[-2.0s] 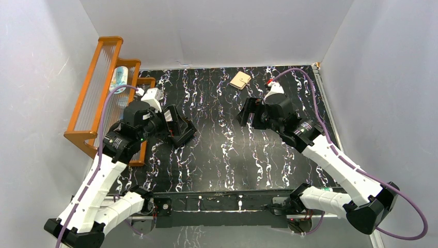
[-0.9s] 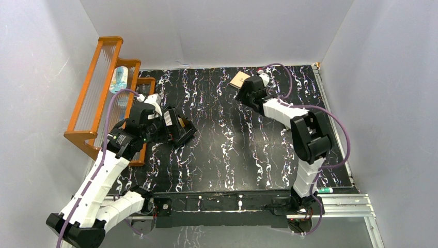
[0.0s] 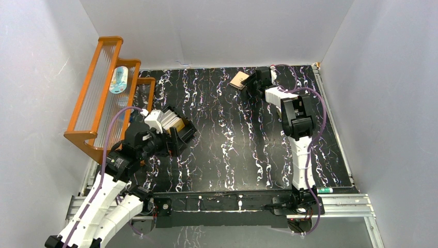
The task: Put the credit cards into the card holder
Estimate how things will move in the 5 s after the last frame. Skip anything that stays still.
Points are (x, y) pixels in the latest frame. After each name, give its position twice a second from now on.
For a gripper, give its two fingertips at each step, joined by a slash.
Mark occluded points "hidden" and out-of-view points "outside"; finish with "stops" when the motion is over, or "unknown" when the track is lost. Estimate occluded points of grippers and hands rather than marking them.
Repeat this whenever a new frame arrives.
tan card holder wallet: (240, 80) (239, 79) (239, 79) (239, 79) (238, 79) (238, 79) (236, 79) (236, 88) stops
robot's right gripper: (242, 82)/(248, 89) (241, 85)/(241, 86) (243, 96)/(244, 97) (238, 77)/(246, 83) (240, 73)/(246, 72) (239, 78)/(244, 77) (238, 79)/(238, 79) (237, 87)/(237, 87) (236, 83)/(241, 80) (235, 87)/(239, 85) (238, 89)/(238, 89)

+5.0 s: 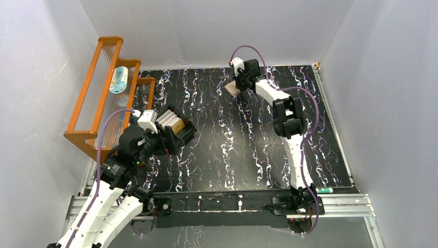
tan card holder wallet: (236, 88) (235, 107) (229, 130) (225, 149) (227, 155) (227, 155) (229, 156) (232, 158) (231, 159) (227, 161) (224, 163)
robot's left gripper: (166, 140)/(183, 141) (171, 138)/(186, 138) (190, 139)/(195, 138) (215, 146)/(215, 146) (215, 147)/(219, 147) (212, 152)/(218, 151) (213, 155)/(220, 154) (219, 154)/(226, 153) (222, 153)/(222, 153) (214, 158)/(214, 158) (211, 161)/(211, 161)
robot's right gripper: (238, 86)/(238, 86) (237, 109)/(237, 109) (224, 142)/(224, 142) (228, 148)/(228, 148) (222, 140)/(222, 140) (229, 142)/(229, 142) (241, 144)/(241, 144) (245, 150)/(245, 150) (243, 145)/(250, 145) (233, 150)/(242, 152) (228, 155)/(236, 157)

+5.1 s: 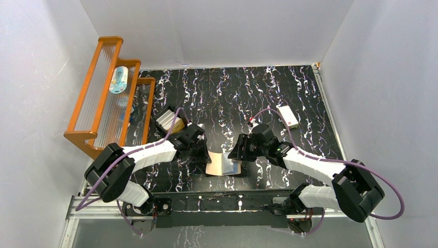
black box of cards: (175, 126) (175, 126) (175, 126) (175, 126) (175, 126) (175, 126) (175, 126) (175, 126) (175, 126) (176, 126) (187, 123)
gold credit card: (178, 126) (178, 126) (178, 126) (178, 126) (178, 126) (178, 126) (178, 126) hidden (178, 126) (179, 126) (188, 126)
robot's left gripper: (211, 162)/(211, 162) (210, 163)/(210, 163) (210, 164)/(210, 164) (211, 165)/(211, 165) (211, 165)/(211, 165) (211, 166)/(212, 165) (204, 162)/(210, 161) (183, 148)/(191, 146) (162, 140)/(170, 137) (167, 138)/(172, 136) (172, 135)/(174, 134)
robot's right gripper: (229, 156)/(236, 158) (227, 161)/(238, 163) (226, 163)/(238, 165) (225, 164)/(238, 166) (221, 161)/(233, 164) (212, 156)/(222, 159) (215, 161)/(222, 164) (214, 161)/(219, 162) (211, 158)/(216, 157) (214, 152)/(218, 151) (217, 150)/(222, 149)

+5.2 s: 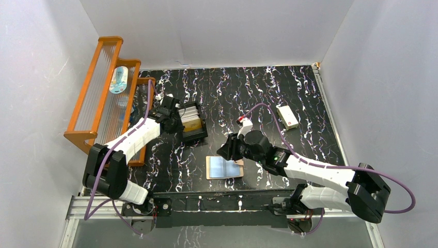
black box of cards: (192, 122) (198, 121) (205, 121) (210, 121) (210, 121) (209, 121) (210, 120) (211, 120) (211, 119) stops
gold credit card: (192, 125) (198, 125) (205, 124) (209, 123) (209, 123) (209, 123) (209, 123) hidden (212, 126) stops
robot's left gripper: (180, 130)/(182, 130) (194, 126)/(195, 125) (196, 120)/(202, 120) (180, 127)/(187, 125) (176, 137)/(183, 136) (168, 137)/(175, 135) (166, 137)/(174, 135) (169, 138)/(174, 136) (187, 130)/(190, 129) (195, 127)/(198, 126) (198, 126)/(202, 126)
robot's right gripper: (217, 151)/(223, 149) (220, 151)/(227, 148) (217, 138)/(226, 131) (218, 125)/(226, 113) (211, 127)/(214, 113) (211, 130)/(212, 114) (211, 127)/(212, 112) (212, 125)/(213, 110) (215, 120)/(218, 105) (214, 123)/(216, 108) (214, 118)/(215, 108)

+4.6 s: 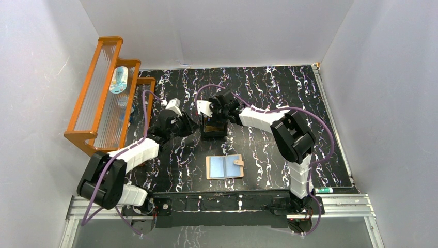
robot's left gripper: (195, 127)/(198, 126) (198, 126)/(202, 126) (198, 128)/(202, 127) (198, 129)/(202, 128) (192, 133)/(197, 132) (192, 135)/(197, 133) (192, 136)/(197, 134) (193, 129)/(198, 128) (198, 112)/(203, 111) (199, 114)/(202, 114) (198, 129)/(200, 129)
robot's right gripper: (214, 123)/(216, 108) (214, 118)/(215, 108) (214, 117)/(216, 109) (215, 113)/(215, 111) (216, 109)/(216, 109) (213, 122)/(216, 109) (213, 117)/(214, 106) (212, 116)/(214, 105) (215, 112)/(219, 98) (214, 112)/(217, 100) (209, 131)/(212, 117)

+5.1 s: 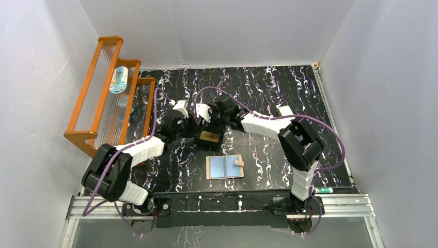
gold credit card: (209, 136) (209, 136) (209, 135) (209, 134) (209, 133) (210, 130) (210, 129) (210, 128) (214, 122) (224, 127) (227, 152)
robot's left gripper: (198, 128)/(200, 128) (198, 129)/(200, 129) (197, 130)/(199, 130) (196, 130)/(199, 129) (196, 128)/(198, 128) (196, 128)/(198, 128) (196, 128)/(199, 128) (196, 128)/(199, 128) (194, 123)/(199, 121) (193, 127)/(197, 126) (197, 149)/(199, 148)
robot's right gripper: (209, 130)/(212, 116) (211, 131)/(214, 119) (210, 125)/(211, 121) (211, 124)/(212, 123) (212, 124)/(212, 122) (211, 122)/(212, 121) (212, 122)/(212, 122) (211, 120)/(211, 120) (219, 105)/(219, 105) (228, 136)/(228, 136) (234, 161)/(234, 161)

